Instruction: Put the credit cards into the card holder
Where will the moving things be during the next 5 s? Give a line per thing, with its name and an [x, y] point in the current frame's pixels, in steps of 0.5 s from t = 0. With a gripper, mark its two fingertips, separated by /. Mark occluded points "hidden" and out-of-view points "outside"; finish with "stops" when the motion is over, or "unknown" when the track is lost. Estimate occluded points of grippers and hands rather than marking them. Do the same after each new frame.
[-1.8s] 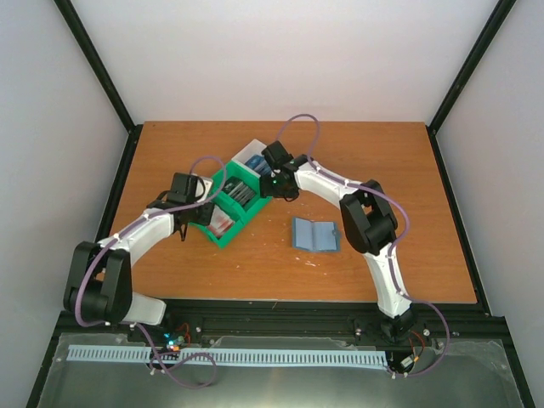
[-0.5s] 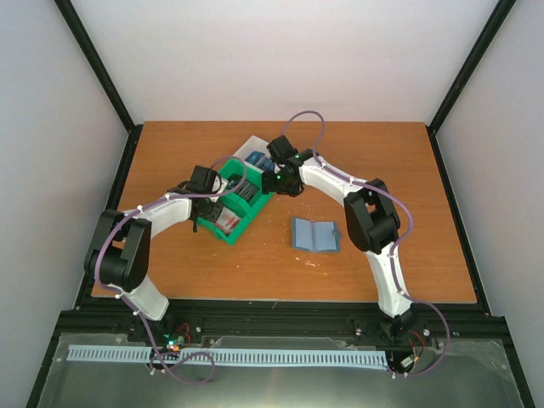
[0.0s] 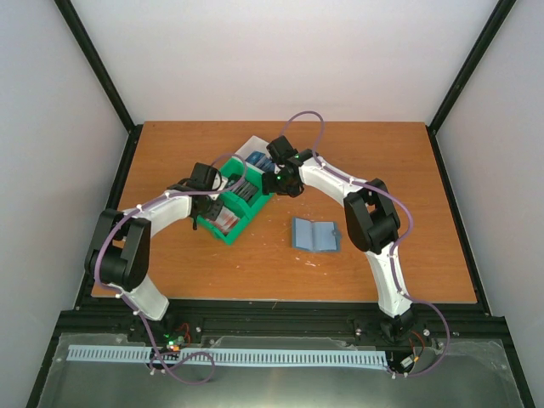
green two-compartment bin: [230, 201] [227, 200] [225, 199] [224, 198] [223, 198] stops
red credit card: [224, 217] [219, 216] [215, 215] [214, 214] [212, 214] [212, 213] [210, 212] [207, 208] [207, 192] [245, 165] [257, 187]
robot's left gripper: [206, 204]/[213, 208] [203, 203]/[207, 205] [198, 196]/[202, 197] [197, 195]/[201, 198] [194, 193]/[199, 196] [190, 191]/[195, 194] [190, 195]/[195, 198] [194, 193]/[194, 193] [203, 177]/[203, 177] [242, 163]/[242, 163] [253, 189]/[253, 189]
robot's right gripper: [263, 192]/[282, 192] [264, 195]/[283, 195] [265, 195]/[283, 196] [265, 195]/[283, 196] [264, 196]/[282, 196] [264, 196]/[282, 196] [264, 196]/[282, 196] [263, 186]/[283, 186] [272, 175]/[294, 177] [278, 176]/[295, 180] [270, 198]/[279, 201]

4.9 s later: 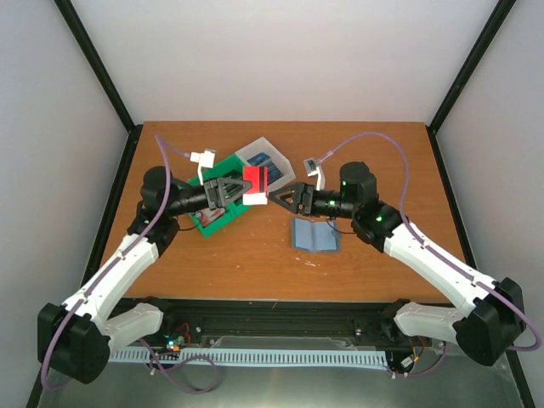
red credit card: [255, 185] [268, 198] [281, 211] [296, 219] [312, 227] [320, 232] [314, 233] [310, 235] [302, 237] stops
robot's left gripper: [251, 185]/[251, 185] [265, 206]/[265, 206] [264, 207]/[268, 205] [283, 221]/[292, 220] [297, 229]/[303, 228] [291, 238]/[295, 238] [290, 237]/[293, 237] [290, 237]/[292, 237] [290, 237]/[292, 237] [289, 237]/[293, 237] [282, 229]/[295, 230]
robot's right gripper: [270, 195]/[280, 198] [277, 210]/[278, 210] [288, 214]/[288, 214] [338, 221]/[339, 221] [331, 232]/[331, 232] [325, 232]/[325, 232] [321, 234]/[321, 234] [316, 237]/[317, 237] [310, 240]/[310, 240] [306, 238]/[308, 240] [319, 227]/[330, 232]

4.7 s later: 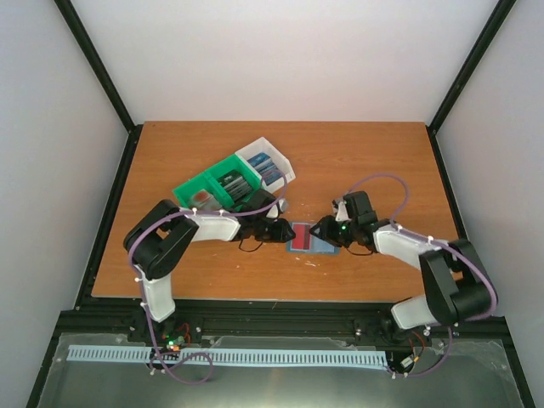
robot's left gripper: [288, 236]/[295, 236] [270, 207]/[296, 212] [238, 171]/[266, 183] [227, 168]/[245, 176] [227, 173]/[238, 179] [228, 174]/[234, 178] [225, 170]/[233, 174] [226, 174]/[235, 178] [228, 175]/[233, 178] [228, 172]/[232, 175] [226, 171]/[228, 172]
robot's right gripper: [310, 231]/[318, 235] [325, 230]/[338, 234] [324, 229]/[337, 234] [321, 228]/[334, 233] [318, 229]/[330, 233] stops

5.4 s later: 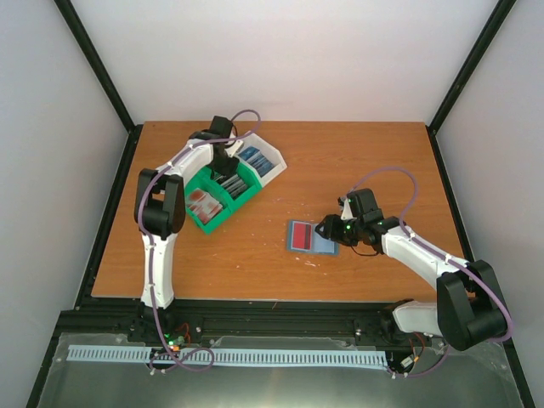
black credit card: [226, 178] [226, 178] [226, 178] [226, 178] [224, 176] [221, 174] [219, 167] [235, 162] [285, 205] [301, 218] [302, 225]
robot's left gripper: [224, 169]/[225, 170] [221, 167]/[221, 168] [216, 164]/[218, 165] [214, 164]/[218, 166] [211, 164]/[214, 166] [211, 170]/[212, 171] [211, 161]/[211, 161] [239, 156]/[239, 156] [283, 204]/[283, 204] [298, 215]/[298, 215] [300, 222]/[300, 222]
robot's right gripper: [316, 229]/[328, 233] [316, 228]/[328, 233] [316, 228]/[328, 233] [315, 228]/[327, 232] [315, 228]/[326, 232] [314, 228]/[326, 232] [316, 225]/[327, 230] [321, 214]/[335, 218] [331, 222]/[346, 227] [324, 238]/[336, 239] [325, 241]/[336, 242]

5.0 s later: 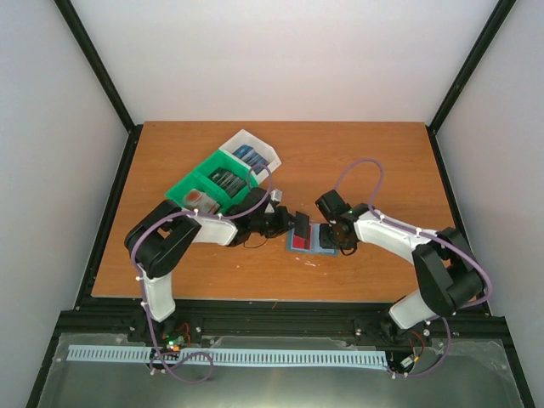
black credit card: [302, 225] [304, 227] [306, 229] [309, 232] [309, 232] [308, 233] [310, 234] [313, 235] [317, 236] [320, 238] [321, 239]
robot's left gripper: [300, 223]/[300, 223] [302, 226]/[302, 226] [303, 228]/[304, 228] [307, 231]/[307, 230] [308, 230]/[308, 230] [304, 233]/[304, 233] [307, 232]/[307, 232] [310, 238]/[310, 238] [315, 232]/[315, 232] [316, 237]/[317, 237] [321, 236]/[322, 235]
robot's right gripper: [326, 241]/[337, 242] [339, 238]/[354, 239] [318, 232]/[325, 233] [330, 234]/[339, 235] [335, 239]/[344, 241] [331, 243]/[338, 246] [329, 244]/[336, 247] [329, 244]/[336, 247] [329, 243]/[336, 247] [329, 245]/[338, 249] [330, 247]/[340, 251]

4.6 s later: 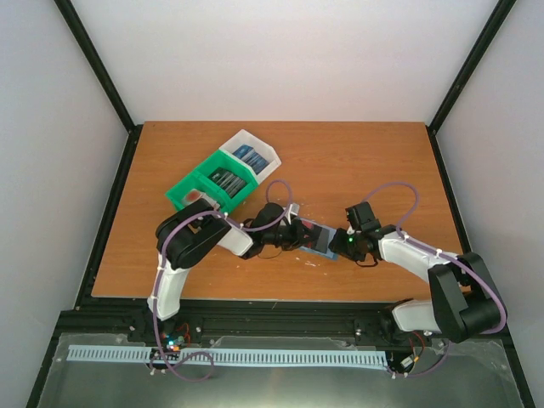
robot's left gripper: [317, 237]/[318, 237] [321, 237]/[323, 235] [316, 238]/[323, 235] [318, 235]/[328, 233] [320, 238]/[329, 237] [317, 239]/[326, 237] [320, 244]/[329, 243] [317, 243]/[324, 243] [319, 246]/[324, 246] [317, 243]/[319, 244] [318, 247]/[319, 247]
robot's right gripper: [330, 246]/[339, 250] [330, 247]/[341, 251] [333, 247]/[344, 251] [333, 245]/[344, 249] [334, 243]/[345, 247] [337, 239]/[348, 243] [336, 240]/[346, 244] [334, 241]/[344, 245] [333, 246]/[342, 249] [335, 242]/[342, 245] [332, 242]/[339, 245]

